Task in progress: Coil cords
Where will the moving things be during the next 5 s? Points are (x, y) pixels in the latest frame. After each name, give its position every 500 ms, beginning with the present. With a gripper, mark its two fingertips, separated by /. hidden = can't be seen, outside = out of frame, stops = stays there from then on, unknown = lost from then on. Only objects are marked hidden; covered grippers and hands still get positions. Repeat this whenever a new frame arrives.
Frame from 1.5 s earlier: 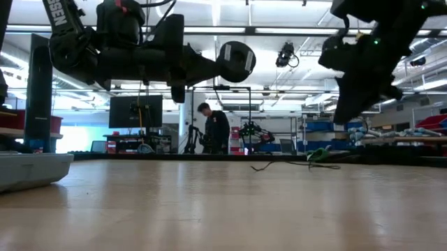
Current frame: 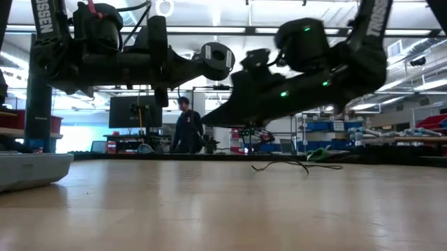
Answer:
black spool with white labels: (217, 61) (217, 62) (217, 63) (217, 66) (218, 75) (222, 91) (229, 85) (215, 76) (206, 71) stops
thin black cord: (269, 152) (271, 151) (272, 150) (278, 146) (295, 128) (282, 124) (276, 140) (263, 146) (256, 148) stops
robot's left gripper: (207, 69)/(207, 69) (207, 69)/(207, 69) (207, 66)/(207, 66) (207, 77)/(207, 77) (208, 78)/(208, 78) (210, 96)/(210, 96) (220, 92)/(220, 92) (211, 79)/(211, 79) (196, 78)/(196, 78) stops
robot's right gripper: (203, 121)/(208, 123) (196, 129)/(199, 131) (199, 146)/(199, 146) (254, 121)/(254, 121) (276, 93)/(276, 93) (240, 66)/(240, 66) (216, 101)/(216, 101) (260, 122)/(263, 123) (302, 102)/(305, 103) (232, 111)/(236, 113) (217, 130)/(224, 132)

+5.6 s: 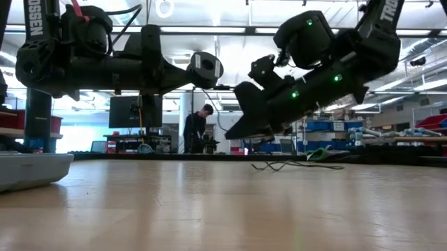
black spool with white labels: (205, 70) (214, 77) (223, 84) (221, 79) (210, 66) (208, 63) (213, 57) (220, 49) (223, 45) stops
thin black cord: (257, 146) (252, 141) (247, 135) (237, 134) (225, 136) (222, 136) (222, 132) (222, 127) (222, 125) stops
robot's left gripper: (196, 77)/(196, 77) (199, 95)/(199, 95) (216, 94)/(216, 94) (217, 81)/(217, 81) (200, 71)/(200, 71) (200, 70)/(200, 70) (212, 57)/(212, 57) (214, 54)/(214, 54) stops
robot's right gripper: (228, 136)/(228, 136) (244, 82)/(244, 82) (215, 75)/(216, 75) (218, 115)/(222, 117) (233, 117)/(236, 118) (224, 112)/(226, 112) (225, 113)/(227, 112) (224, 112)/(226, 112) (246, 125)/(249, 127) (225, 109)/(228, 109) (208, 106)/(212, 105)

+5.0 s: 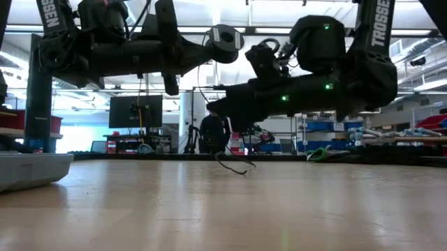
black spool with white labels: (225, 44) (226, 45) (226, 45) (226, 45) (226, 45) (227, 47) (228, 55) (228, 61) (229, 79) (233, 91) (233, 80)
thin black cord: (221, 124) (221, 124) (220, 124) (220, 124) (220, 124) (222, 125) (233, 124) (253, 125) (263, 123) (250, 127) (239, 133)
robot's left gripper: (216, 52)/(216, 52) (216, 54)/(216, 54) (217, 53)/(217, 53) (217, 53)/(217, 53) (217, 53)/(217, 53) (217, 53)/(217, 53) (218, 64)/(218, 64) (218, 66)/(218, 66) (217, 88)/(217, 88) (221, 96)/(221, 96) (223, 83)/(223, 83)
robot's right gripper: (208, 106)/(212, 105) (215, 114)/(218, 112) (209, 114)/(211, 113) (212, 107)/(214, 106) (210, 110)/(217, 106) (215, 117)/(215, 116) (239, 97)/(239, 97) (257, 104)/(257, 104) (262, 66)/(262, 66) (234, 75)/(234, 75) (225, 69)/(225, 69)

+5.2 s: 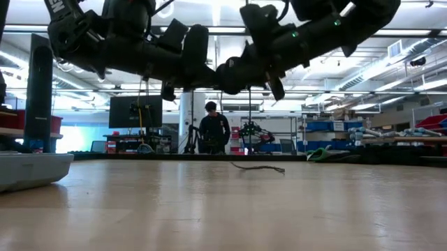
black spool with white labels: (233, 76) (223, 75) (213, 73) (207, 73) (207, 73) (207, 73) (211, 76) (221, 83) (225, 87) (216, 82) (211, 79)
thin black cord: (234, 136) (229, 138) (225, 140) (222, 141) (222, 141) (228, 143) (256, 125) (251, 112) (230, 114) (221, 121) (215, 125)
robot's left gripper: (224, 81)/(224, 81) (212, 75)/(212, 75) (198, 79)/(198, 79) (198, 80)/(198, 80) (198, 79)/(198, 79) (198, 79)/(198, 79) (201, 77)/(201, 77) (209, 90)/(209, 90) (220, 90)/(220, 90) (207, 80)/(207, 80) (202, 85)/(202, 85)
robot's right gripper: (220, 81)/(221, 82) (262, 129)/(265, 130) (255, 121)/(259, 123) (200, 129)/(208, 132) (197, 135)/(205, 138) (202, 143)/(202, 143) (252, 135)/(252, 135) (241, 66)/(241, 66) (210, 86)/(211, 86) (249, 141)/(250, 141) (257, 134)/(258, 135)

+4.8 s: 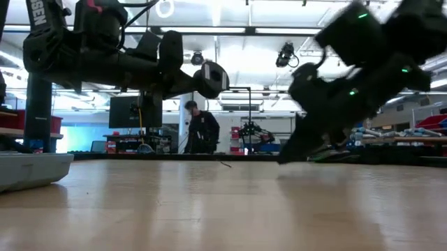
black spool with white labels: (211, 79) (211, 79) (212, 81) (214, 84) (217, 87) (219, 92) (220, 92) (216, 91) (211, 92) (211, 89) (211, 89)
thin black cord: (215, 125) (215, 125) (218, 121) (228, 110) (237, 99) (230, 96) (219, 108) (210, 124) (199, 140) (214, 143) (216, 143)
robot's left gripper: (202, 85)/(202, 85) (202, 85)/(202, 85) (202, 84)/(202, 84) (203, 84)/(203, 84) (205, 91)/(205, 91) (210, 98)/(210, 98) (210, 94)/(210, 94) (201, 98)/(201, 98) (201, 98)/(201, 98) (201, 94)/(201, 94) (202, 94)/(202, 94)
robot's right gripper: (278, 161)/(279, 162) (228, 138)/(230, 140) (211, 132)/(217, 135) (237, 149)/(237, 149) (253, 101)/(253, 101) (225, 72)/(225, 72) (205, 101)/(207, 103) (254, 139)/(255, 139) (253, 133)/(255, 134) (210, 148)/(213, 147) (202, 150)/(210, 145)

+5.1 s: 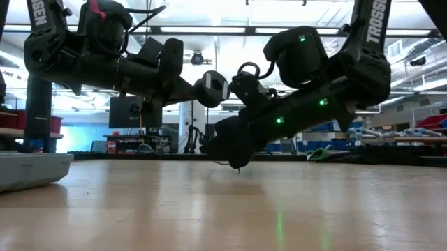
black spool with white labels: (212, 89) (214, 82) (215, 80) (217, 85) (221, 96) (226, 105) (229, 93) (226, 87) (223, 85) (217, 91) (216, 93)
thin black cord: (215, 143) (219, 139) (228, 140) (240, 133) (251, 112) (234, 98) (227, 105) (223, 118) (218, 133) (223, 145) (225, 148)
robot's left gripper: (202, 94)/(202, 94) (205, 88)/(205, 88) (205, 85)/(205, 85) (205, 92)/(205, 92) (209, 100)/(209, 100) (214, 106)/(214, 106) (219, 96)/(219, 96) (213, 93)/(213, 93) (213, 90)/(213, 90) (209, 95)/(209, 95) (206, 98)/(206, 98)
robot's right gripper: (203, 149)/(212, 144) (207, 151)/(215, 147) (218, 165)/(220, 164) (264, 162)/(264, 162) (245, 103)/(245, 103) (228, 83)/(228, 83) (215, 102)/(215, 103) (225, 117)/(225, 117) (207, 140)/(207, 140) (233, 168)/(233, 168) (249, 156)/(249, 156)

